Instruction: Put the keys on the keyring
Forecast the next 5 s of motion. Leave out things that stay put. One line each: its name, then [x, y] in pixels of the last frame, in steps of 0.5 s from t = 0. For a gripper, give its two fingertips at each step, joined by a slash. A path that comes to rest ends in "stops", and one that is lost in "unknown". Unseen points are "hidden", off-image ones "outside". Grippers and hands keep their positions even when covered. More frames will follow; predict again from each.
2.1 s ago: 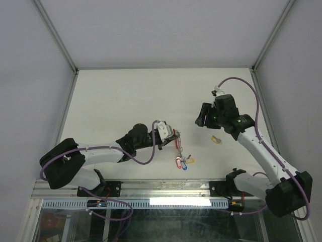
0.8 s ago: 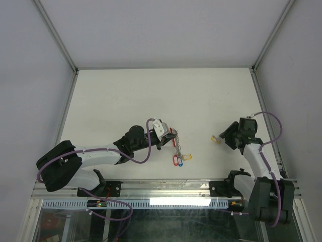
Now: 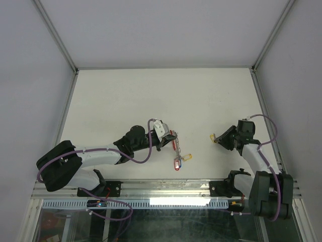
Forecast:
key with solid yellow tag: [213, 138] hidden hidden hidden [212, 139] hidden hidden [196, 139] [189, 141] [183, 142] [181, 141]
robot's right gripper: [216, 139]/[218, 141] [203, 139]/[205, 141] [209, 129]/[213, 131] [206, 135]/[212, 136] [208, 139]/[213, 139] [209, 139]/[212, 139] [212, 139]/[212, 139] [203, 134]/[203, 134] [188, 137]/[188, 137] [183, 139]/[183, 139] [182, 138]/[182, 138]

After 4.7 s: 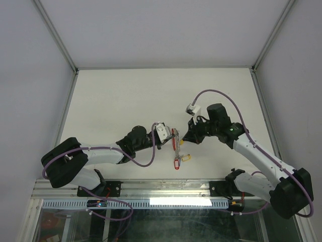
key with solid yellow tag: [182, 142] [180, 140] [180, 139] [179, 138] [179, 138] [179, 137] [179, 137] [179, 139] [178, 137] stops
robot's right gripper: [183, 139]/[183, 139] [180, 139]/[180, 139] [179, 135]/[179, 135] [178, 137]/[178, 137] [178, 136]/[178, 136] [178, 133]/[178, 133] [178, 134]/[178, 134] [179, 137]/[179, 137] [178, 133]/[178, 133] stops

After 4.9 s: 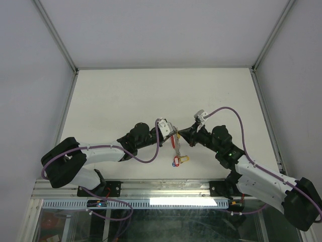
robot's right gripper: [178, 131]/[178, 131] [179, 132]/[179, 132] [179, 133]/[179, 133] [179, 133]/[185, 129] [185, 101]/[199, 102] [195, 90]/[206, 97] [193, 91]/[204, 99] [192, 91]/[202, 99] [192, 91]/[202, 99] [196, 109]/[210, 110] [189, 132]/[195, 129]

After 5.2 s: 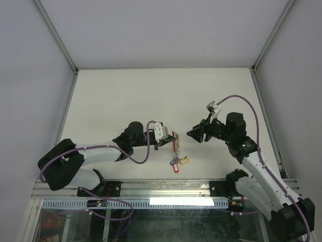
key with solid yellow tag: [179, 142] [178, 146] [177, 149] [178, 149] [178, 149] [177, 149] [178, 148] [177, 148] [176, 148] [176, 146] [175, 141]
robot's left gripper: [175, 139]/[176, 139] [175, 143]/[175, 144] [175, 144]/[175, 145] [175, 145]/[175, 146] [175, 146]/[175, 146] [175, 144]/[175, 145] [175, 141]/[175, 144] [175, 142]/[175, 144] [175, 143]/[175, 143] [175, 141]/[175, 142] [172, 135]/[172, 136]
robot's right gripper: [187, 133]/[192, 128] [180, 141]/[182, 132] [176, 146]/[177, 142] [176, 145]/[176, 142] [175, 145]/[175, 145] [177, 145]/[177, 145] [178, 144]/[178, 144] [177, 144]/[177, 144] [176, 143]/[177, 143] [178, 131]/[181, 125] [179, 133]/[183, 132]

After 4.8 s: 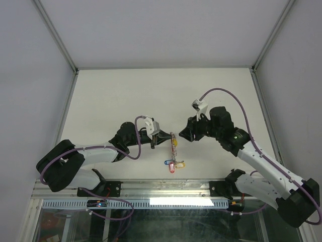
robot's right gripper: [179, 134]/[184, 131] [176, 135]/[179, 135] [175, 135]/[177, 135] [175, 137]/[175, 137] [175, 137]/[176, 137] [174, 137]/[175, 137] [174, 139]/[175, 139] [175, 139]/[175, 139] [175, 140]/[175, 140] [174, 139]/[177, 138] [173, 137]/[175, 136]

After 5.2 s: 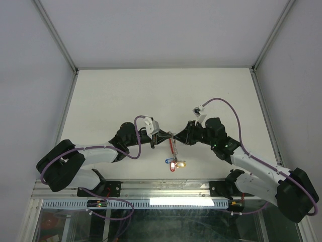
key with solid yellow tag: [175, 141] [175, 141] [175, 143] [175, 144] [176, 145] [176, 145] [176, 146] [176, 146] [177, 146] [179, 145] [183, 145]
robot's right gripper: [174, 137]/[175, 137] [174, 137]/[174, 137] [175, 138]/[175, 138] [175, 136]/[178, 134] [177, 134]/[180, 129] [176, 143]/[176, 138] [176, 143]/[177, 138] [174, 141]/[175, 138] [173, 140]/[173, 140] [176, 139]/[176, 139] [182, 141]/[182, 141]

